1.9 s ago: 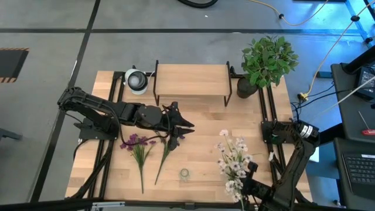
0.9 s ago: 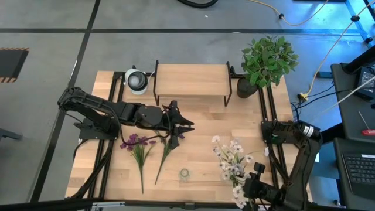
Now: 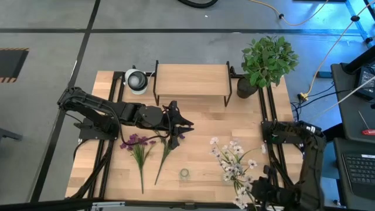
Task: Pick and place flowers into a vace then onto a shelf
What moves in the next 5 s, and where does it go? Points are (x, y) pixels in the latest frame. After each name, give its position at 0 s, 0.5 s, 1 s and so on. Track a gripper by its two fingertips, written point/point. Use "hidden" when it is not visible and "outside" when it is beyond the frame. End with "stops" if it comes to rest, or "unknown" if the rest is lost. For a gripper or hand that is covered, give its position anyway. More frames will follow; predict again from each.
white flower bunch: (237, 174) (237, 174) (237, 174) (236, 174) (236, 175) (235, 174) (234, 170) (239, 147) (240, 89) (216, 53) (212, 47)
clear glass vase: (229, 175) (229, 175) (229, 175) (230, 176) (231, 177) (233, 178) (235, 177) (241, 162) (241, 122) (219, 83) (213, 77)
robot's left gripper: (194, 125)/(194, 128) (194, 125)/(194, 128) (194, 125)/(194, 128) (194, 125)/(194, 129) (193, 125)/(193, 129) (193, 125)/(193, 129) (193, 125)/(193, 129) (188, 126)/(189, 130) (181, 131)/(181, 135) stops
robot's right gripper: (248, 190)/(249, 184) (262, 199)/(264, 194) (256, 190)/(259, 185) (241, 182)/(249, 172) (229, 182)/(235, 171) (228, 177)/(232, 170) (229, 175)/(231, 172) (231, 153)/(233, 150) (226, 104)/(229, 101) (211, 72)/(213, 69) (208, 68)/(211, 66)

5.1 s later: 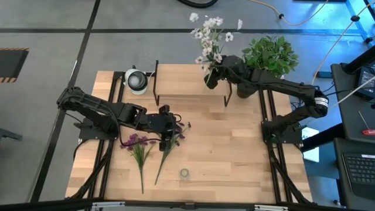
robot's left gripper: (181, 129)/(181, 132) (181, 129)/(181, 132) (181, 129)/(181, 132) (181, 129)/(181, 132) (181, 129)/(181, 132) (181, 129)/(181, 133) (176, 139)/(177, 142) (170, 149)/(171, 152) (164, 157)/(166, 159) (164, 160)/(166, 162) (162, 162)/(164, 164)
robot's right gripper: (208, 67)/(211, 65) (209, 69)/(212, 67) (207, 71)/(214, 65) (204, 73)/(213, 65) (211, 80)/(220, 72) (212, 111)/(217, 100) (209, 146)/(210, 133) (213, 154)/(214, 141) stops

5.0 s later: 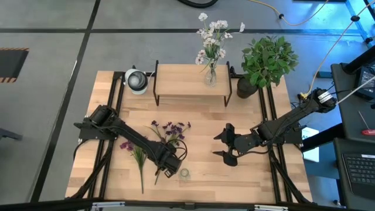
dark purple flower bunch: (168, 147) (168, 147) (168, 147) (168, 147) (168, 147) (172, 146) (178, 135) (188, 124) (193, 142) (187, 149) (189, 157)
magenta flower bunch: (139, 158) (139, 158) (139, 158) (139, 158) (139, 158) (143, 155) stops
robot's left gripper: (162, 162)/(164, 164) (162, 162)/(164, 164) (158, 161)/(162, 165) (163, 159)/(168, 163) (162, 160)/(165, 162) (164, 160)/(164, 160) (169, 151)/(169, 151) (185, 139)/(185, 139) (193, 159)/(193, 160) (189, 164)/(189, 164) (189, 168)/(189, 168)

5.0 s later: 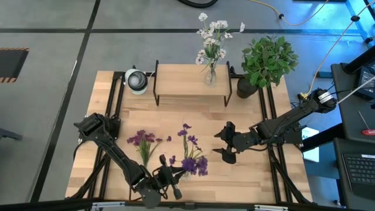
dark purple flower bunch: (189, 157) (186, 158) (186, 159) (187, 161) (190, 164) stops
robot's left gripper: (189, 168)/(189, 168) (186, 168)/(186, 168) (186, 169)/(186, 169) (185, 167)/(187, 170) (182, 169)/(185, 174) (173, 173)/(175, 178) (142, 162)/(144, 165) (138, 156)/(143, 158) (141, 159)/(147, 160) (143, 160)/(150, 161) (144, 159)/(150, 160)

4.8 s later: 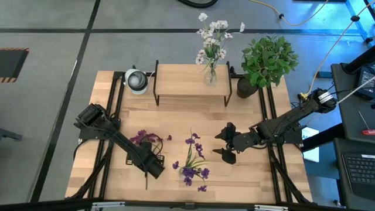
magenta flower bunch: (147, 154) (148, 152) (149, 150) (165, 141) (159, 139) (161, 144) (165, 171) (167, 186) (165, 186) (163, 185) (160, 177)
robot's left gripper: (143, 160)/(150, 160) (147, 159)/(150, 159) (150, 157)/(150, 157) (169, 153)/(169, 153) (169, 151)/(169, 151) (171, 156)/(171, 156) (169, 169)/(170, 169) (169, 209)/(169, 210) (158, 184)/(158, 184) (170, 189)/(170, 189) (157, 177)/(157, 177)

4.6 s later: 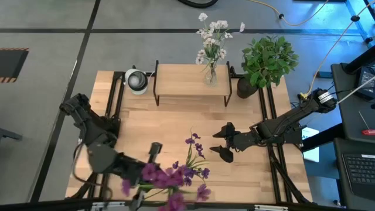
magenta flower bunch: (162, 185) (160, 175) (157, 165) (159, 159) (168, 161) (176, 162) stops
robot's left gripper: (175, 187)/(175, 187) (153, 177)/(152, 177) (163, 171)/(163, 171) (175, 169)/(175, 169) (181, 168)/(181, 168) (183, 170)/(183, 170) (184, 170)/(184, 170) (185, 165)/(184, 172) (180, 165)/(180, 174) (176, 166)/(176, 174) (177, 165)/(177, 173)

